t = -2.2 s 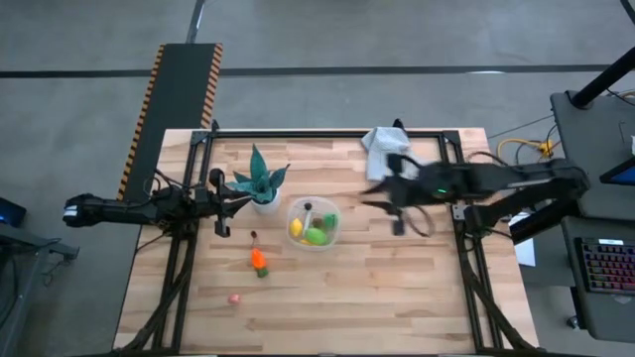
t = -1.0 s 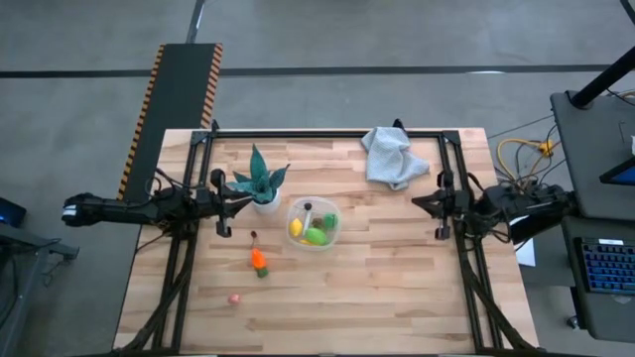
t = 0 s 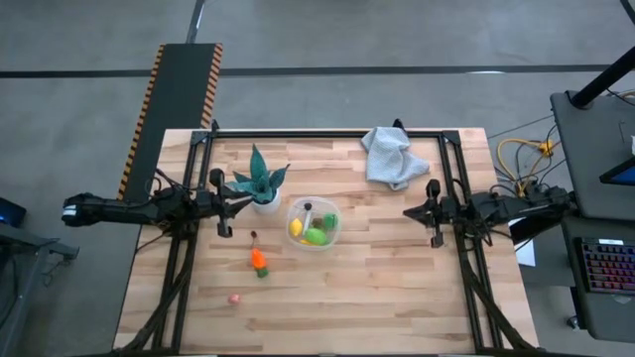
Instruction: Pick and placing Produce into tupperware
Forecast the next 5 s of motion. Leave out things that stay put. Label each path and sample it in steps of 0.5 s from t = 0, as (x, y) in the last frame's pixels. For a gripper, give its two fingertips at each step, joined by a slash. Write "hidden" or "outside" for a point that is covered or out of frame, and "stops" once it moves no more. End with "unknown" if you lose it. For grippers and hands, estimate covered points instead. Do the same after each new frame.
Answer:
robot's left gripper: (252, 195)/(253, 199) (244, 193)/(242, 211) (239, 195)/(234, 215) (266, 198)/(262, 215) (262, 218)/(254, 232) (262, 241)/(252, 252) (263, 255)/(250, 264) (267, 256)/(255, 263) (271, 261)/(259, 269) stops

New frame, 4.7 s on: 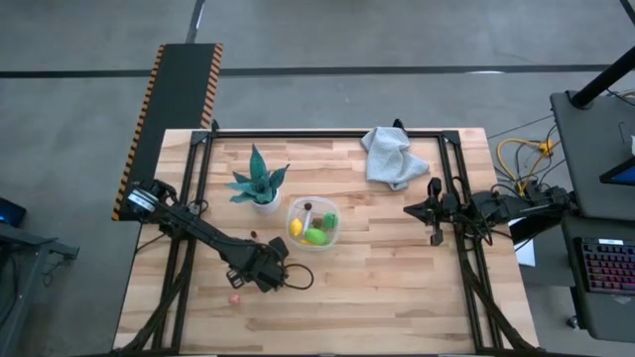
robot's left gripper: (272, 262)/(262, 269) (272, 262)/(264, 267) (274, 258)/(266, 263) (292, 248)/(284, 253) (313, 223)/(306, 228) (315, 214)/(308, 220) (318, 211)/(308, 221) (302, 214)/(293, 227) (267, 224)/(257, 238) (259, 229)/(250, 238) (263, 231)/(253, 238)

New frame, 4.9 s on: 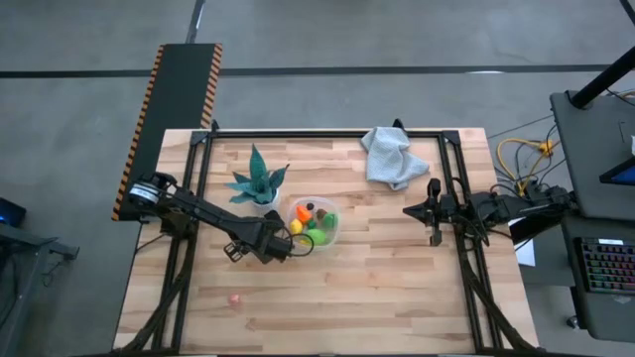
robot's left gripper: (264, 231)/(253, 239) (262, 230)/(251, 236) (266, 230)/(254, 235) (263, 232)/(257, 235) (267, 234)/(266, 234) (280, 237)/(279, 237) (295, 226)/(295, 226) (304, 218)/(304, 219) (307, 218)/(302, 224) (294, 227)/(286, 233) (268, 267)/(263, 281)

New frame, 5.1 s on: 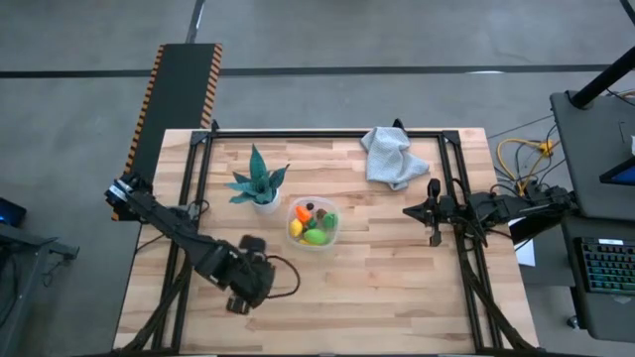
robot's left gripper: (260, 273)/(256, 286) (233, 289)/(231, 302) (235, 296)/(233, 309) (235, 296)/(234, 309) (231, 296)/(230, 309) (228, 297)/(227, 310) (226, 300)/(226, 303) (258, 282)/(257, 284) (283, 263)/(283, 265) (305, 215)/(305, 219) (309, 216)/(309, 225)

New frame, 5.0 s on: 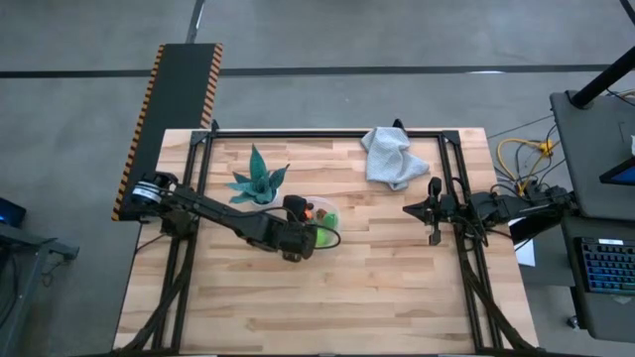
robot's left gripper: (309, 216)/(309, 225) (332, 241)/(330, 247) (297, 238)/(297, 238) (229, 208)/(229, 208) (224, 189)/(224, 189) (235, 211)/(235, 211) (248, 201)/(248, 201) stops
robot's right gripper: (403, 209)/(403, 209) (403, 209)/(403, 209) (402, 209)/(402, 209) (402, 211)/(402, 211) (402, 211)/(402, 211) (402, 210)/(402, 210) (402, 209)/(402, 209) (402, 208)/(402, 208) (407, 228)/(407, 228) (401, 216)/(401, 216) (400, 214)/(400, 214)

